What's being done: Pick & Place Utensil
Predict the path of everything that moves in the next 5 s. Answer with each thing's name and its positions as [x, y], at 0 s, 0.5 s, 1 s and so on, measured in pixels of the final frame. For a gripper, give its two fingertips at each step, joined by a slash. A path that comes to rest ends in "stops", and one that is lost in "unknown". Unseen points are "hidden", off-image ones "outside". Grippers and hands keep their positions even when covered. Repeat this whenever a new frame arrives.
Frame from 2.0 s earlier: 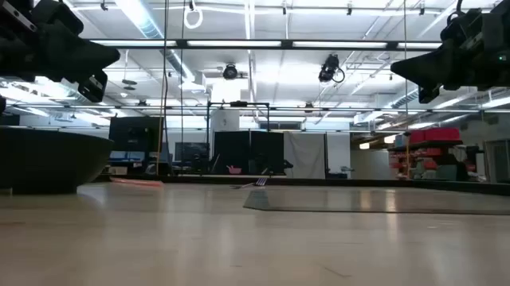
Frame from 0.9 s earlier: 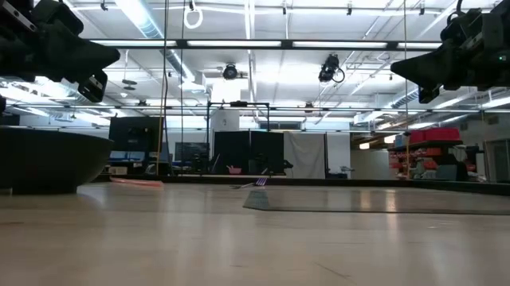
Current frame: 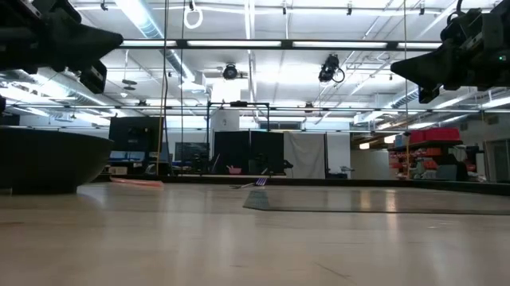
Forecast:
dark round bowl: [46, 160] [46, 160] [46, 160] [46, 160] [46, 160] [46, 160] [46, 160] [46, 160] [46, 160] [46, 160] [80, 143]
robot's left gripper: [124, 44]/[124, 43] [129, 52]/[129, 51] [128, 25]/[127, 24] [130, 49]/[133, 37] [132, 79]/[138, 73] [59, 92]/[61, 88] [54, 98]/[50, 90] [53, 124]/[48, 123] [59, 147]/[60, 152] [75, 166]/[74, 171] [73, 160]/[72, 160]

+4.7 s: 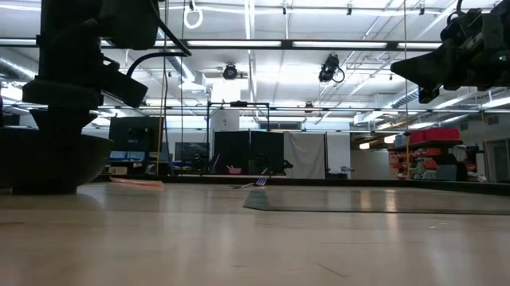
dark round bowl: [46, 160] [96, 134] [164, 128] [244, 135] [307, 130] [356, 130] [325, 149] [324, 164] [328, 165] stops
robot's left gripper: [67, 166]/[66, 169] [84, 148]/[84, 148] [214, 113]/[214, 113] [234, 136]/[233, 136] [306, 133]/[306, 133] [341, 136]/[341, 137] [313, 154]/[313, 154] [312, 159]/[308, 162] [306, 105]/[300, 105] [221, 38]/[213, 28] [173, 33]/[163, 22]
robot's right gripper: [391, 68]/[391, 69] [391, 68]/[391, 69] [391, 68]/[391, 69] [391, 68]/[391, 69] [391, 68]/[391, 69] [391, 68]/[391, 69] [391, 68]/[390, 69] [391, 68]/[390, 69] [391, 68]/[390, 69] [393, 45]/[393, 46] outside

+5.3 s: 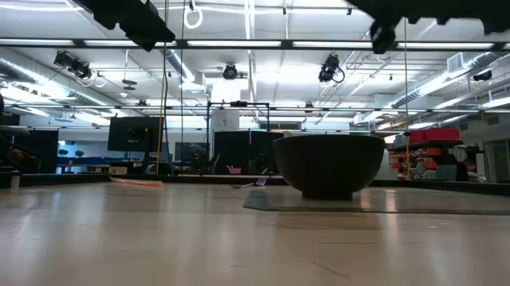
dark round bowl: [328, 165] [328, 165] [328, 165] [352, 150] [376, 135] [387, 143] [390, 160] [394, 165] [397, 167] stops
robot's left gripper: [173, 40]/[164, 30] [170, 46]/[161, 38] [171, 44]/[162, 36] [173, 53]/[165, 46] stops
robot's right gripper: outside [332, 76]/[327, 84] [341, 144]/[335, 146] [339, 154]/[336, 153] [366, 121]/[366, 121] [389, 133]/[389, 133] [385, 151]/[385, 151] [391, 154]/[391, 154] [396, 156]/[395, 156] [395, 128]/[391, 132] [380, 33]/[372, 57]

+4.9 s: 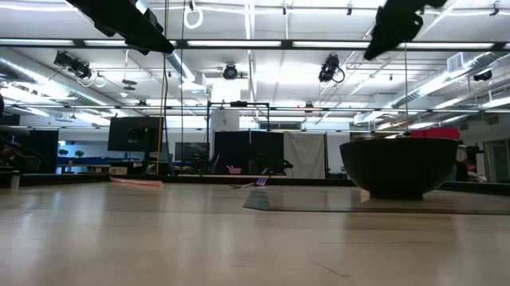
robot's right gripper: [373, 38]/[367, 59] outside/[486, 66] outside outside outside outside outside outside outside outside outside

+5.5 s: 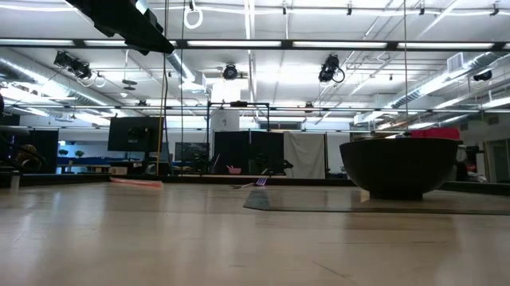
tall dark cup: hidden hidden hidden hidden hidden hidden [504, 114] [481, 128] [470, 140] [467, 146] [464, 152]
robot's right gripper: outside outside outside outside outside outside outside [456, 103]/[508, 111] [443, 119]/[495, 126] [434, 127]/[484, 131] [435, 134]/[487, 137]

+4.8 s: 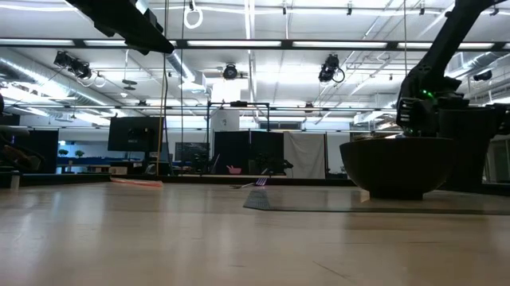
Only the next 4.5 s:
tall dark cup: [465, 149] [462, 155] [458, 155] [454, 156] stops
robot's right gripper: [436, 130]/[489, 133] [436, 136]/[489, 139] [429, 142]/[489, 148] [425, 137]/[482, 142] [427, 128]/[483, 132] [432, 114]/[488, 121] [452, 105]/[502, 114] [447, 129]/[492, 129] [452, 137]/[494, 133] [454, 113]/[498, 121]

